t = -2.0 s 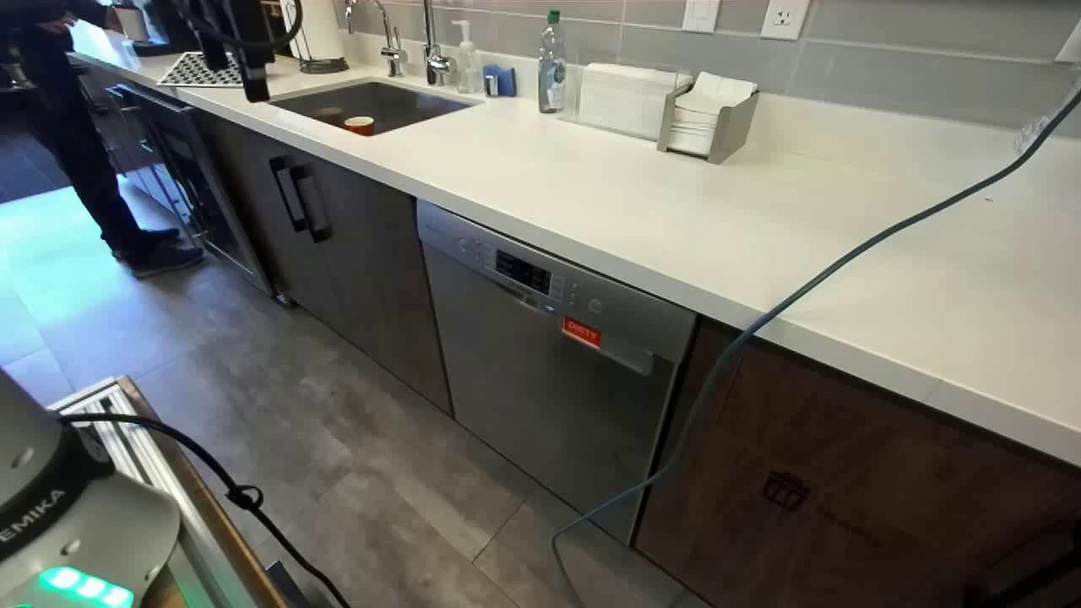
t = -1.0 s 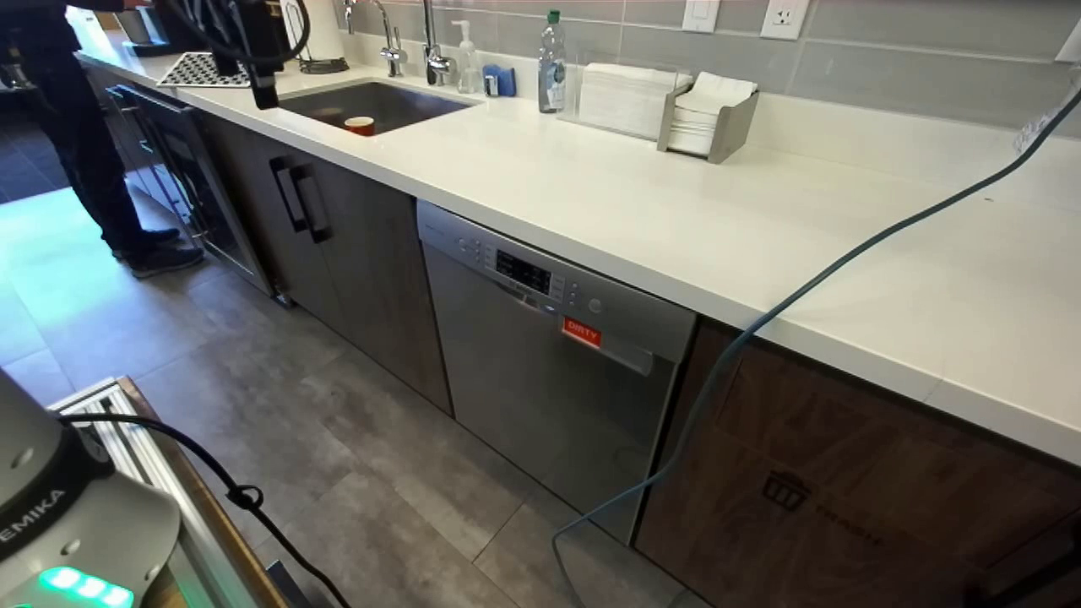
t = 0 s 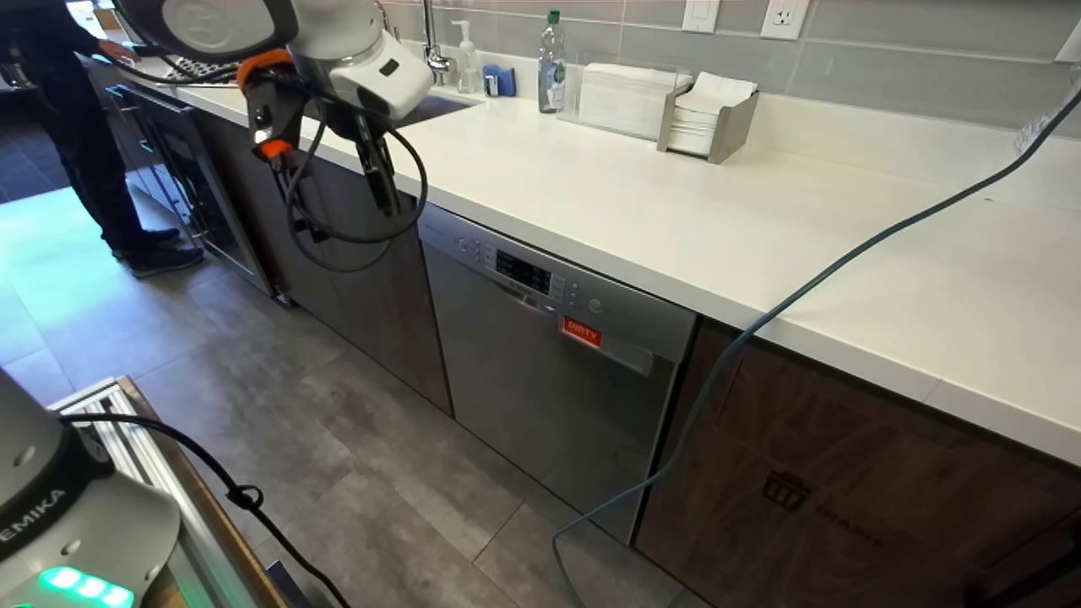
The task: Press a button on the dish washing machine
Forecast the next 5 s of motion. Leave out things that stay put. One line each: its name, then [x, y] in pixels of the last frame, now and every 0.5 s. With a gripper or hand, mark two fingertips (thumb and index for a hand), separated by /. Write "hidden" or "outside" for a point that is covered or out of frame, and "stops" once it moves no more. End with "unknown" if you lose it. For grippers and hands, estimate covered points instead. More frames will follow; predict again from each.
human hand: [128, 52]/[135, 61] [104, 48]/[107, 60] [70, 59]/[67, 71] [74, 60]/[72, 71] [82, 62]/[79, 73] [88, 64]/[84, 74] [88, 64]/[84, 74] [87, 64]/[83, 75] [66, 68]/[64, 78] [44, 72]/[42, 84] [30, 55]/[27, 64]
gripper: [394, 211]/[382, 164] [402, 236]/[396, 185] [402, 246]/[397, 195] [402, 246]/[397, 196] [408, 260]/[404, 211] [428, 269]/[425, 221] [449, 276]/[448, 245] [475, 268]/[475, 262] [485, 267]/[485, 267] stops

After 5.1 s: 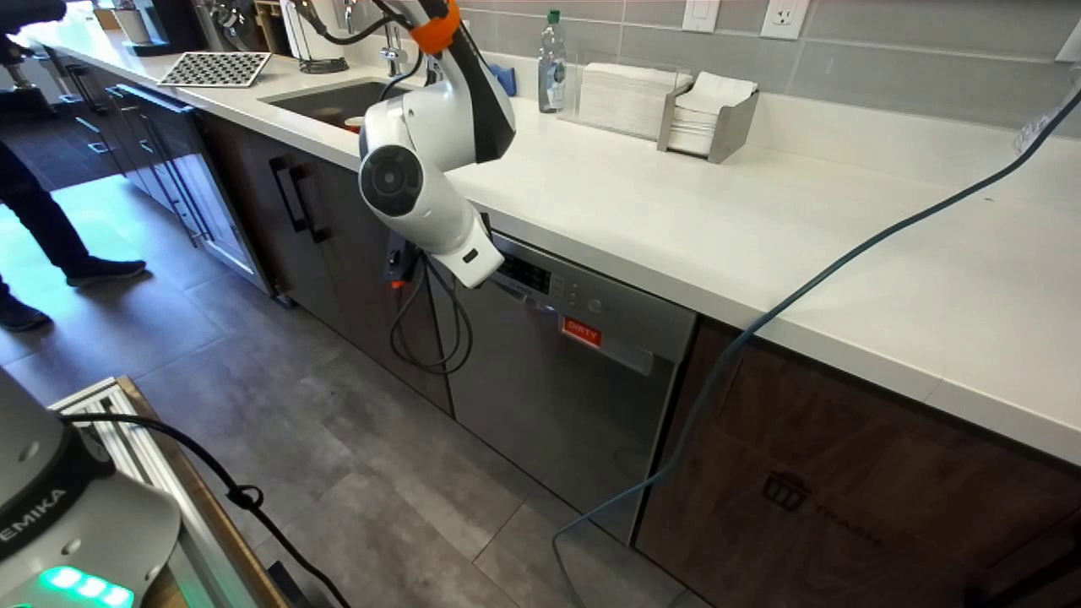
glass mini fridge door: [191, 186] [187, 186] [160, 197] [119, 227] [117, 228] [124, 219] [133, 209] [166, 193] [142, 205] [121, 221] [120, 222]
human hand: [29, 52]/[25, 61] [100, 106]/[102, 118] [83, 117]/[86, 130] outside outside outside outside [59, 109]/[62, 121] [24, 120]/[25, 130] outside outside
gripper: [491, 264]/[492, 263] [491, 263]/[491, 263] [491, 263]/[491, 262] [491, 262]/[491, 262] [491, 262]/[491, 261] [491, 262]/[491, 261] [491, 262]/[491, 261] [491, 262]/[491, 262] [498, 270]/[499, 270] [478, 291]/[480, 276] [445, 307]/[440, 271]

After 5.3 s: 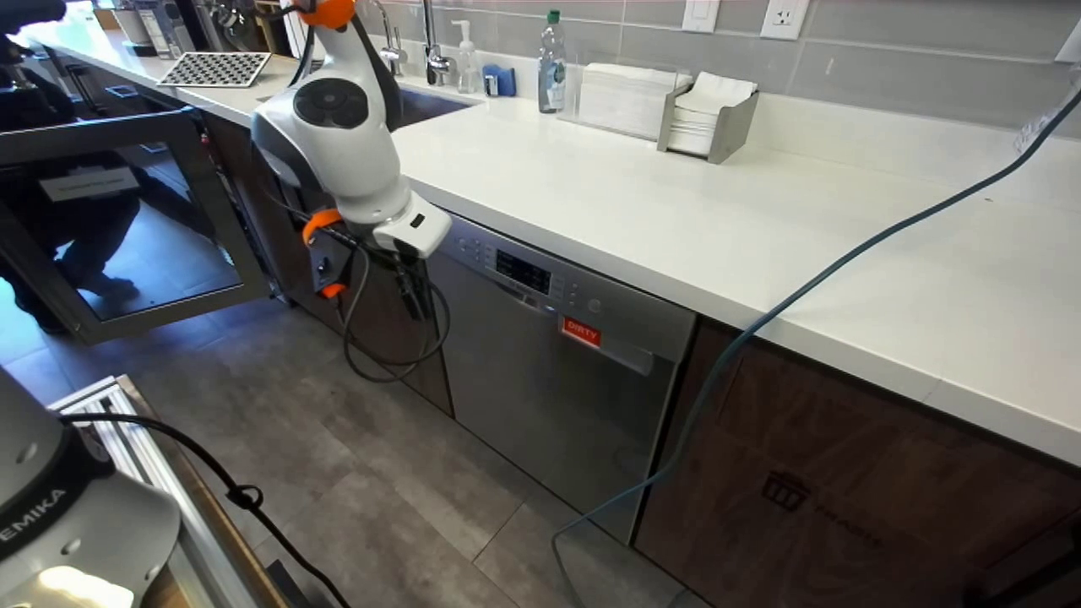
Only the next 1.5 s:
glass mini fridge door: [120, 223] [131, 212] [175, 189] [189, 186]
human hand: outside outside [101, 96]/[117, 110] [55, 76]/[67, 89]
gripper: [426, 316]/[415, 276] [409, 330]/[391, 293] [410, 324]/[386, 292] [415, 293]/[387, 267]

